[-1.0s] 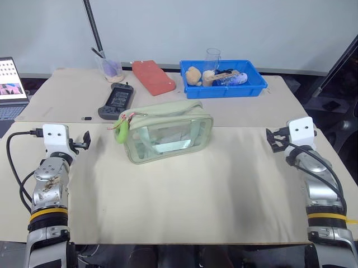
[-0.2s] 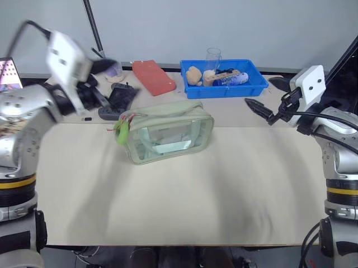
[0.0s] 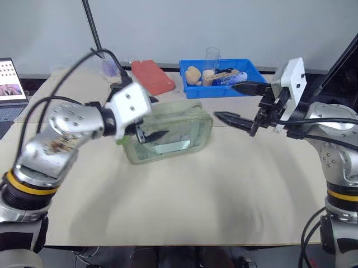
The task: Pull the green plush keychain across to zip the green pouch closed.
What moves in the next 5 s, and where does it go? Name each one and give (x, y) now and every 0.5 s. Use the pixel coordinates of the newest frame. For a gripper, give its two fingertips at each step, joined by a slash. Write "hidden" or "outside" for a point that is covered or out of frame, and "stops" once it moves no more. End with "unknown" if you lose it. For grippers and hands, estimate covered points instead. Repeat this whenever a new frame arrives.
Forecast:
green zip pouch with clear window: (167, 132) (172, 132) (180, 132) (182, 134) (182, 136) (181, 135) stops
green plush ring keychain: (122, 131) hidden hidden hidden hidden (135, 123) (132, 125) (154, 100) (163, 107) (164, 109) (163, 110)
left gripper: (169, 131)/(158, 100) (169, 132)/(164, 114) (168, 127)/(168, 122) (180, 139)/(180, 120) (192, 154)/(190, 116) (135, 131)/(121, 110) (136, 135)/(128, 124) (154, 107)/(150, 102) (155, 121)/(149, 97) (147, 131)/(140, 117) (145, 131)/(143, 129)
right gripper: (214, 113)/(230, 87) (205, 120)/(221, 91) (209, 122)/(225, 93) (213, 130)/(224, 110) (219, 139)/(224, 130) (219, 134)/(223, 130) (216, 133)/(220, 130) (216, 133)/(220, 130) (216, 132)/(219, 129) (215, 131)/(219, 128) (199, 125)/(205, 117)

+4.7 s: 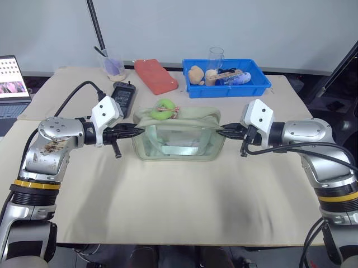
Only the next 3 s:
green plush ring keychain: (163, 109) (163, 111) (163, 112) (166, 110) (191, 100) (241, 89) hidden
right gripper: (215, 131)/(219, 128) (188, 121)/(195, 109) (161, 111)/(172, 91) (165, 108)/(170, 99) (194, 96)/(195, 94) (241, 101)/(244, 98) (220, 145)/(228, 136)

